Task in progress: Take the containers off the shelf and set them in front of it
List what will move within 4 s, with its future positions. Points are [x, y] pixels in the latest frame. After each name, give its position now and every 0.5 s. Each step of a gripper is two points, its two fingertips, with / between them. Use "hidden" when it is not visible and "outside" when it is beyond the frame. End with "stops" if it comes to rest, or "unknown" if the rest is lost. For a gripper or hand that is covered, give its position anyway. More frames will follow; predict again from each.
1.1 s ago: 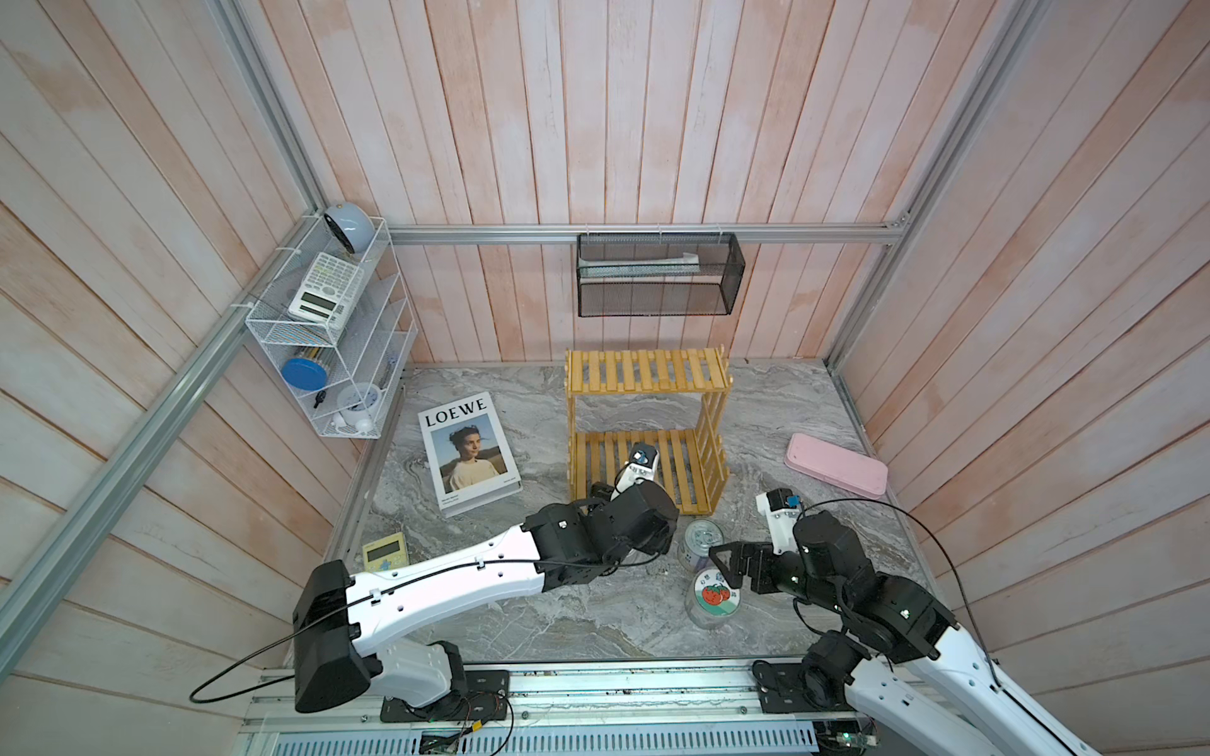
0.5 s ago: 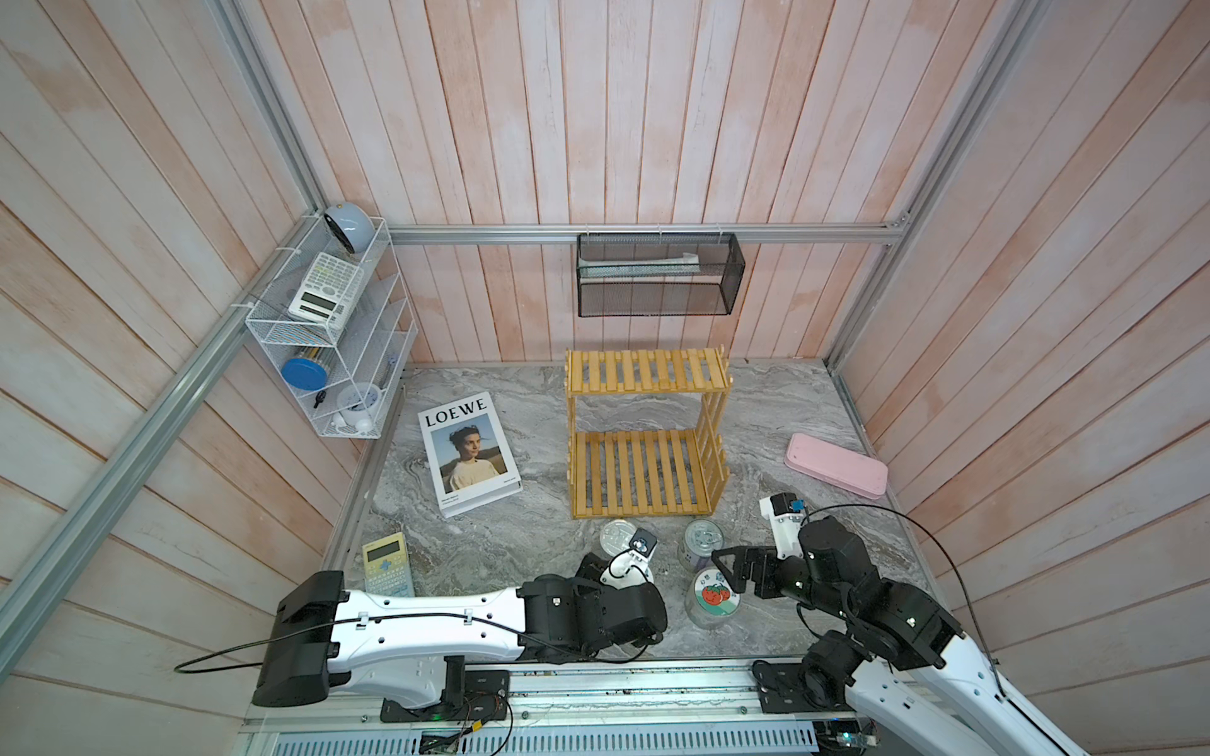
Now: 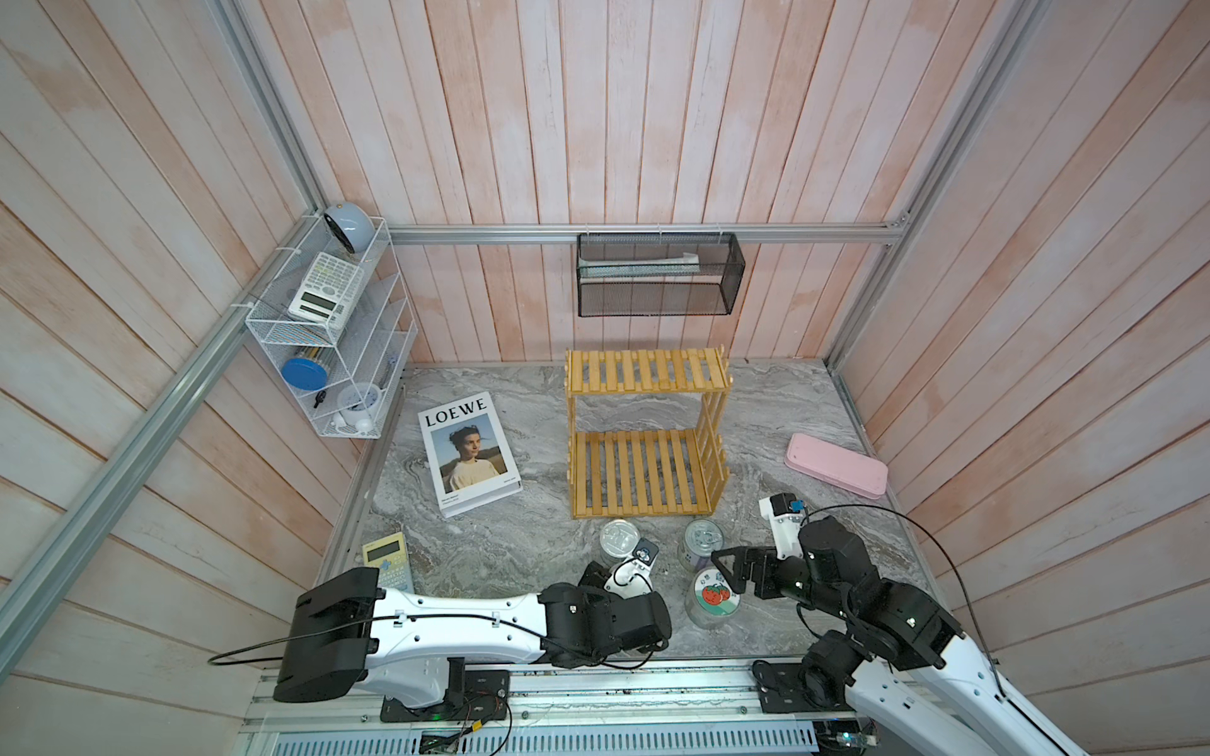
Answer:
robot's left gripper: [609, 573]/[651, 602] [604, 574]/[645, 603] [601, 570]/[647, 601] [590, 537]/[641, 565] [507, 480]/[563, 483] [449, 473]/[501, 461] [429, 487]/[478, 475] [421, 476]/[468, 460] [423, 472]/[470, 457]
robot's right gripper: [712, 555]/[750, 554] [712, 557]/[750, 556] [712, 557]/[751, 556] [715, 545]/[756, 545] [750, 502]/[796, 513] [773, 464]/[824, 478] [785, 467]/[835, 480] [786, 461]/[835, 476] [772, 466]/[820, 475]

